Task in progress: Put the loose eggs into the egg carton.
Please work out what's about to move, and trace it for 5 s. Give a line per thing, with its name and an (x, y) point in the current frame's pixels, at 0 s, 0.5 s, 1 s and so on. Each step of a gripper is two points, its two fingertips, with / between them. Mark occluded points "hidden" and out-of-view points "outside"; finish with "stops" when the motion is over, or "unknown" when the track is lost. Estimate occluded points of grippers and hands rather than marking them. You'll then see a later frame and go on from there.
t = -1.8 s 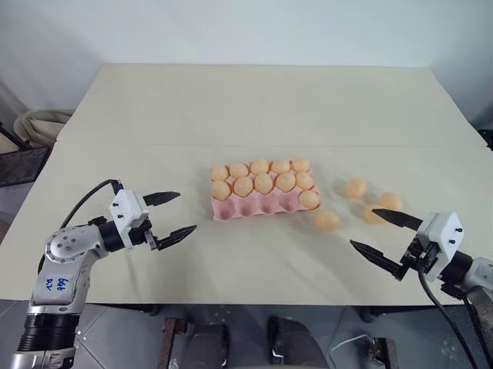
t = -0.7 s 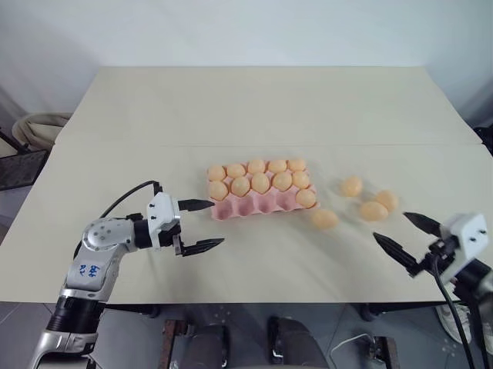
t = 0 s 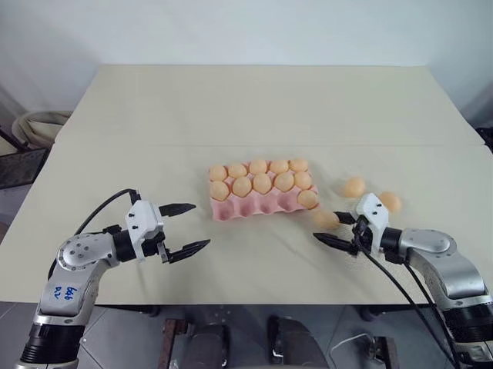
tan egg: (326, 220) (304, 200) (288, 193) (286, 198) (288, 201) (288, 201) hidden hidden hidden (288, 201) (288, 201)
tan egg: hidden hidden hidden (376, 212) (376, 212) (367, 211) (322, 206) (277, 201) (256, 199) (268, 201) (267, 201)
tan egg: (389, 202) (388, 202) hidden (387, 202) (387, 202) (389, 200) (394, 193) (399, 186) (400, 178) (398, 170) (396, 175)
left gripper: (196, 206)/(211, 240) (193, 204)/(209, 237) (193, 203)/(210, 236) (205, 200)/(220, 233) (214, 199)/(227, 233) (211, 202)/(224, 236) (199, 204)/(214, 235) (187, 205)/(205, 235) (183, 201)/(202, 232) (191, 194)/(211, 227) (212, 192)/(227, 226)
right gripper: (333, 212)/(313, 234) (311, 194)/(293, 211) (306, 183)/(289, 204) (369, 212)/(344, 233) (400, 220)/(372, 239) (377, 204)/(354, 223) (331, 199)/(311, 216) (284, 193)/(269, 209) (261, 190)/(249, 206) (272, 189)/(260, 214) (366, 204)/(338, 223)

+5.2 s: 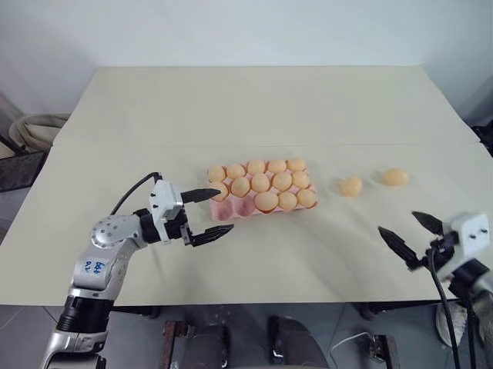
tan egg: (395, 178) (393, 181) (392, 176) (390, 173) (384, 171) (295, 164) (233, 197) (243, 207) stops
left gripper: (221, 191)/(234, 225) (223, 193)/(236, 226) (214, 195)/(230, 228) (213, 193)/(230, 226) (213, 192)/(230, 224) (180, 198)/(200, 227) (173, 200)/(194, 228) (191, 194)/(210, 223) (214, 191)/(229, 222) (213, 193)/(227, 225) (201, 198)/(218, 229)
right gripper: (411, 212)/(378, 226) (398, 202)/(366, 217) (402, 174)/(373, 187) (397, 165)/(371, 175) (394, 168)/(373, 175) (305, 158)/(287, 172) (238, 187)/(224, 208) (290, 184)/(275, 211) (380, 206)/(353, 224) (370, 182)/(341, 197) (353, 173)/(329, 183)

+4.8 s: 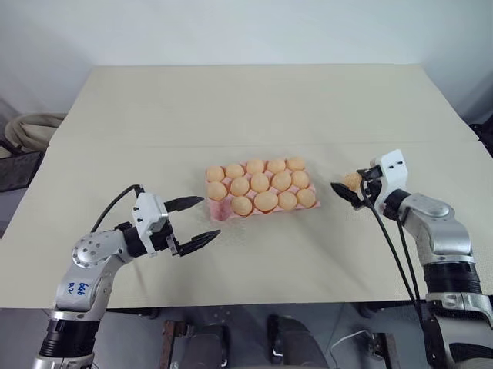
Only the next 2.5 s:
tan egg: (352, 182) (344, 183) (298, 193) (252, 204) (216, 212) (213, 210)
left gripper: (205, 198)/(221, 230) (194, 198)/(213, 228) (188, 200)/(209, 229) (183, 201)/(204, 230) (182, 199)/(203, 228) (176, 206)/(195, 234)
right gripper: (356, 171)/(330, 183) (349, 175)/(326, 183) (317, 175)/(298, 192) (286, 175)/(271, 201) (290, 183)/(276, 214) (348, 191)/(329, 218)

